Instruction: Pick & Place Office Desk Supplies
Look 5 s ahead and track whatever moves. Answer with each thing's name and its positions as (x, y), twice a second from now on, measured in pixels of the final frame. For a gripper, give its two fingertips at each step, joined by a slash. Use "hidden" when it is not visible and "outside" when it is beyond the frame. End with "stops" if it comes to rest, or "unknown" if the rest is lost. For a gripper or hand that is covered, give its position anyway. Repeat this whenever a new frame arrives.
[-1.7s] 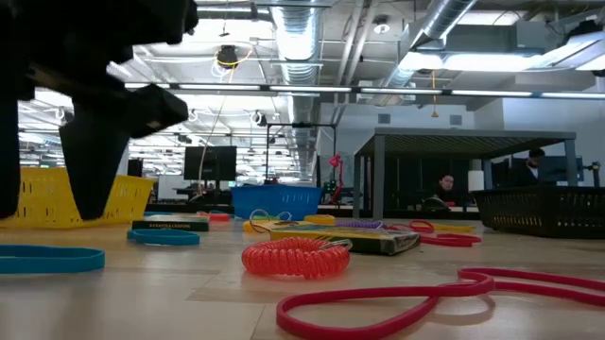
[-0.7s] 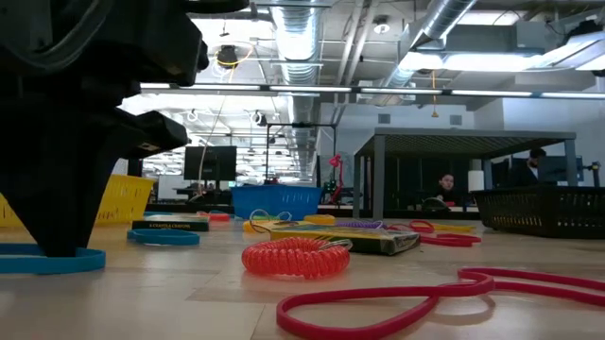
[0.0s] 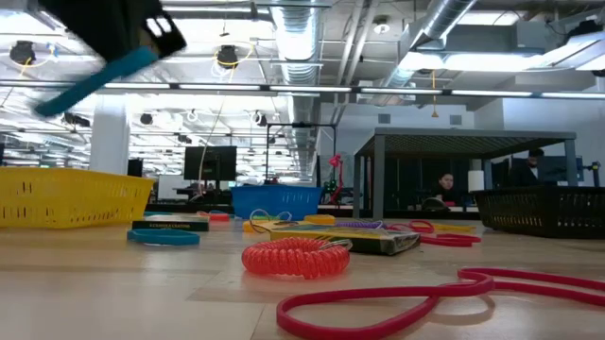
blue silicone wristband: (95, 82) (89, 105) (83, 127) (78, 149) (71, 157) (68, 162) hidden hidden hidden hidden hidden
robot's left gripper: (137, 68)/(137, 68) (146, 33)/(146, 33) (111, 100)/(111, 100) (87, 137)/(87, 137) (80, 150)/(80, 150) (80, 154)/(80, 154) (68, 157)/(73, 153) (165, 78)/(169, 61) outside stops
robot's right gripper: outside outside outside outside outside outside outside outside outside outside/(344, 9) (342, 117)/(337, 128)

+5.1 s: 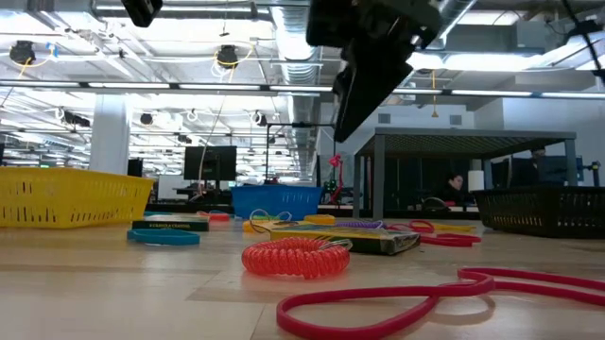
purple spiral wrist coil: (359, 226) (359, 226) (359, 226) (359, 226) (349, 187) (339, 149) (333, 126) hidden hidden hidden hidden
robot's right gripper: (342, 131)/(337, 139) (365, 190)/(359, 191) (365, 193)/(358, 194) (367, 224)/(361, 223) (369, 237)/(367, 236) (355, 189)/(355, 189) (298, 29)/(298, 29) outside outside outside outside

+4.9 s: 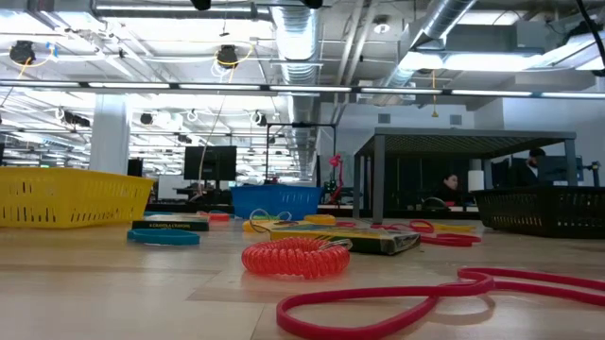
purple spiral wrist coil: hidden hidden hidden hidden hidden hidden hidden hidden (281, 124) (269, 162) (271, 168)
robot's left gripper: outside outside outside outside outside outside outside (251, 39)/(251, 38) (274, 107)/(274, 107) (262, 162)/(262, 162) (276, 153)/(276, 152)

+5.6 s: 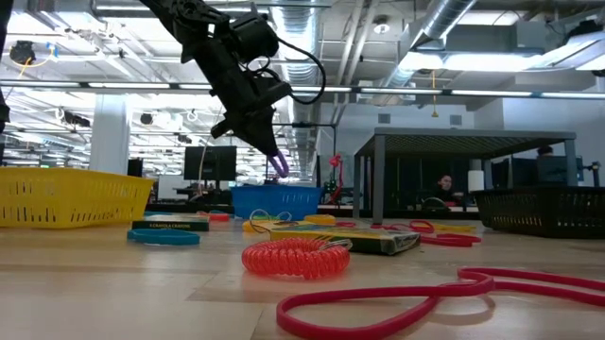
robot's left gripper: (274, 154)/(275, 153) (272, 155)/(281, 151) (223, 134)/(232, 132) (164, 159)/(176, 158) (159, 171)/(169, 172) (147, 187)/(156, 189) (154, 189)/(160, 191) (150, 198)/(155, 200) (155, 207)/(160, 210) (153, 209)/(159, 211) (150, 209)/(156, 211)

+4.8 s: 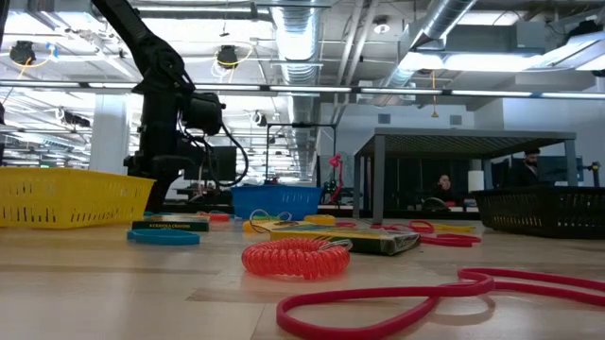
robot's left gripper: (150, 210)/(156, 211) (150, 209)/(157, 211) (157, 184)/(167, 184) (161, 191)/(172, 190) (159, 202)/(167, 202) (154, 202)/(161, 200) (161, 177)/(158, 172) (187, 101)/(188, 96) (193, 93)/(194, 89) (206, 90)/(208, 85) (200, 110)/(202, 107)

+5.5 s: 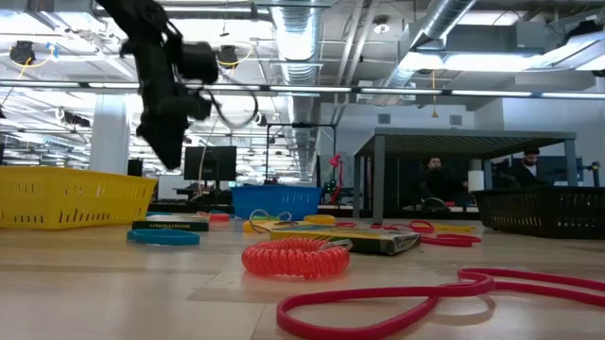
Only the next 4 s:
blue silicone wristband: (156, 214) (156, 214) (156, 214) (156, 214) (153, 214) (151, 214) (149, 214) (146, 203) (142, 177)
yellow spiral wrist coil: (320, 219) (320, 219) (320, 219) (320, 219) (320, 219) (320, 219) (325, 220) (330, 220) (332, 220)
robot's left gripper: (172, 169)/(178, 167) (162, 199)/(170, 199) (160, 211)/(170, 210) (162, 211)/(173, 209) (159, 217)/(164, 217) (158, 218)/(158, 218) (155, 218)/(155, 218) (157, 196)/(157, 196) (147, 169)/(147, 169)

